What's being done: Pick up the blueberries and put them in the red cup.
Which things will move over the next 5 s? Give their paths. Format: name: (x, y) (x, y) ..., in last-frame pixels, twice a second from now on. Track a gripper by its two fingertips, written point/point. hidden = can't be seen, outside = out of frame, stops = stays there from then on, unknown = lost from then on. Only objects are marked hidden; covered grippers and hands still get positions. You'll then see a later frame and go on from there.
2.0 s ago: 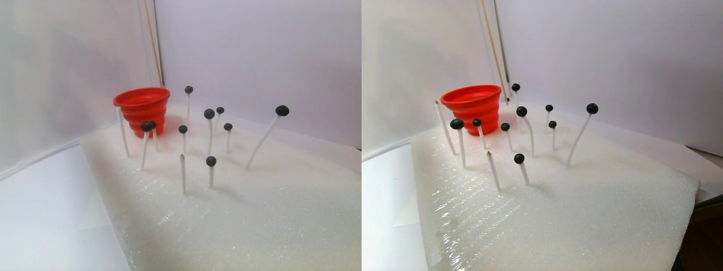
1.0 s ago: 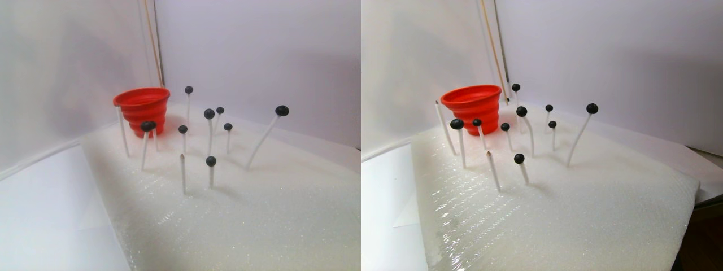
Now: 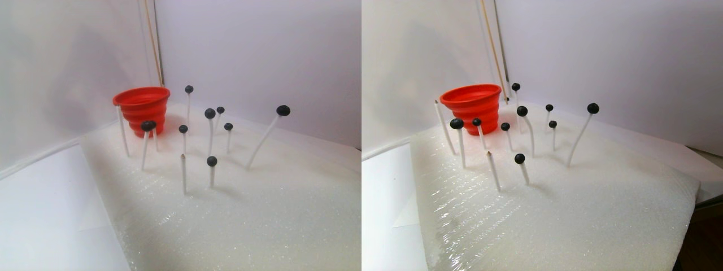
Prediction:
black gripper with red fingertips: outside outside outside outside outside (188, 37)/(216, 33) (188, 53)/(216, 50) (188, 66)/(215, 63) (189, 77)/(215, 74) (190, 88)/(216, 85) (194, 100)/(220, 97)

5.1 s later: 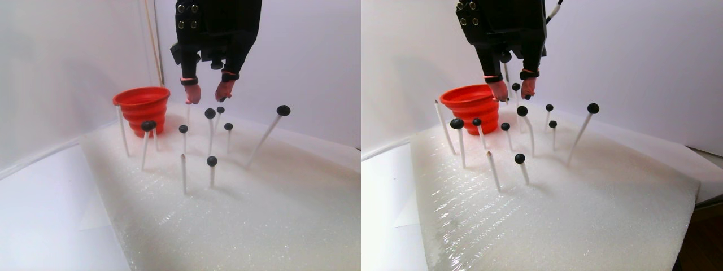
dark blueberry: (210, 114) (210, 114) (210, 114) (210, 114) (211, 114) (210, 114) (203, 107) (196, 99) (186, 91) (174, 86) (165, 89)
black gripper with red fingertips: (194, 103)/(220, 99) (198, 106)/(223, 104) (198, 112)/(222, 110) (199, 116)/(221, 114) (202, 117)/(220, 115) (201, 116)/(219, 114) (194, 109)/(212, 107) (186, 102)/(204, 100) (177, 94)/(195, 93) (166, 90)/(182, 89) (157, 92)/(173, 91)

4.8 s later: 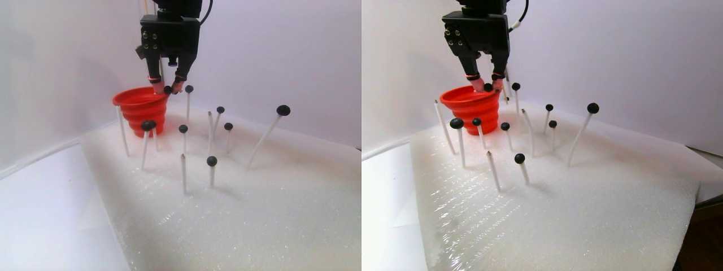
dark blueberry: (168, 89) (160, 88) (152, 86) (151, 90) hidden hidden hidden hidden hidden hidden hidden
black gripper with red fingertips: (160, 93)/(176, 91) (153, 91)/(168, 89) (145, 89)/(160, 87) (143, 93)/(159, 90) (141, 93)/(162, 90) (145, 85)/(165, 83) (150, 80)/(170, 79) (162, 81)/(182, 79) (177, 83)/(196, 80) (181, 82)/(200, 79) (180, 90)/(198, 87)

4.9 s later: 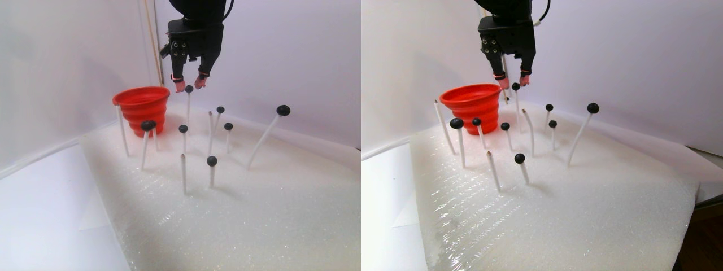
dark blueberry: (189, 89) (189, 89) (189, 89) (189, 89) (186, 90) (183, 79) (167, 78) (157, 82) (151, 86) (150, 89) hidden
black gripper with red fingertips: (181, 90)/(199, 87) (179, 90)/(197, 88) (180, 91)/(197, 89) (182, 91)/(197, 89) (180, 93)/(194, 89) (175, 81)/(190, 79) (160, 79)/(175, 78) (151, 84)/(165, 83) (144, 88)/(159, 87) (143, 90)/(160, 88) (146, 86)/(165, 84)

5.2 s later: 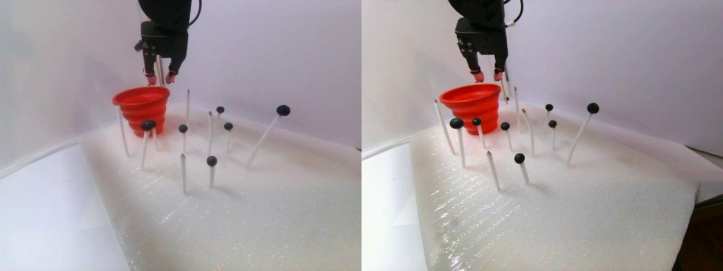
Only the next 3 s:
black gripper with red fingertips: (151, 84)/(169, 81) (167, 78)/(185, 76) (184, 73)/(202, 71) (199, 79)/(218, 76) (204, 87)/(223, 84) (208, 95)/(228, 92) (211, 99)/(232, 97)

